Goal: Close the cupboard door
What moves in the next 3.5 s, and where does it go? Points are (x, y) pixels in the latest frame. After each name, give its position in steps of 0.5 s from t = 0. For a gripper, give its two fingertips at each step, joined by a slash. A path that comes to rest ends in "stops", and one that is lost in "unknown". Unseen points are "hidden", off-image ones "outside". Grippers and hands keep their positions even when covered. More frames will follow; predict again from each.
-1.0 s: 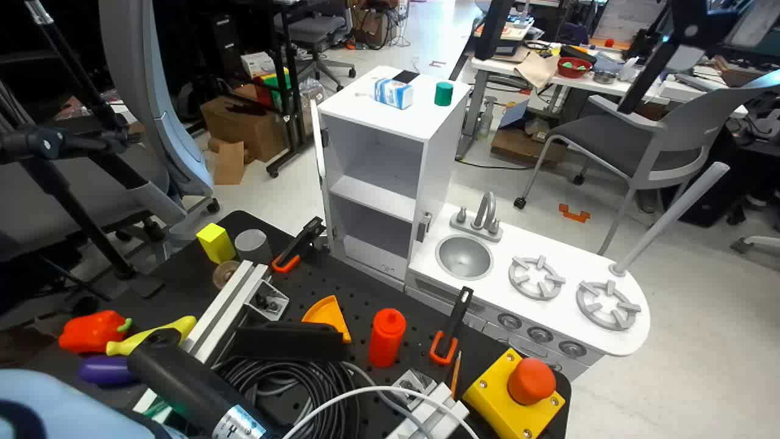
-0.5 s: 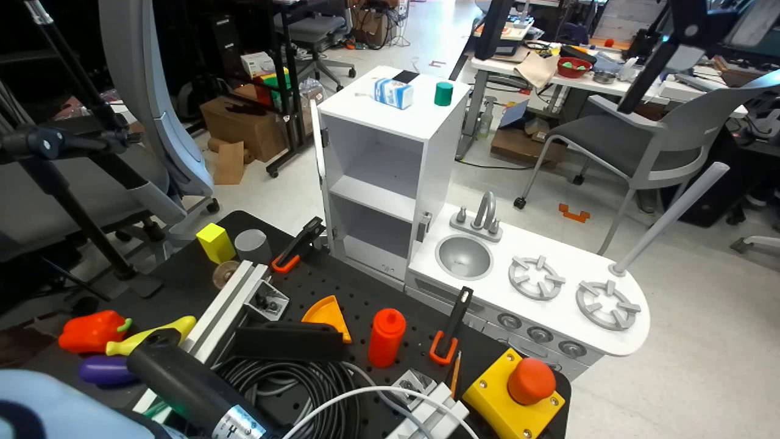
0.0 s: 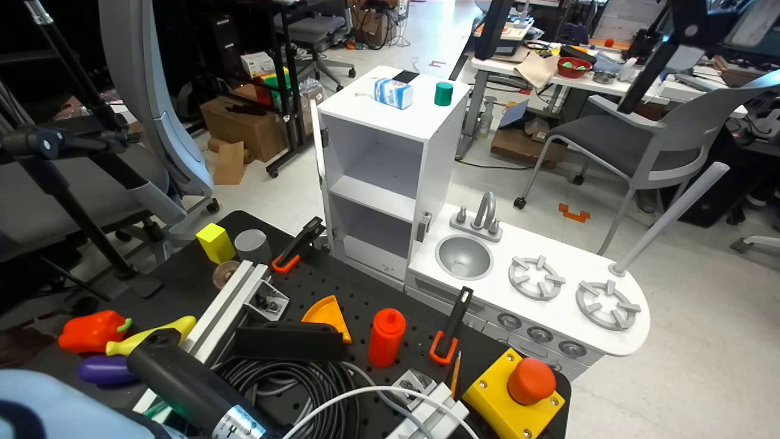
white cupboard door: (323, 185) (323, 185) (323, 185) (323, 185) (323, 185) (339, 191) (357, 197) (367, 200)
black two-finger gripper: (484, 59)/(623, 112) (438, 118)/(563, 165) (346, 167)/(441, 181) (317, 163)/(394, 164) (289, 149)/(357, 151) (310, 148)/(371, 143) (338, 149)/(393, 136) (353, 149)/(405, 132)

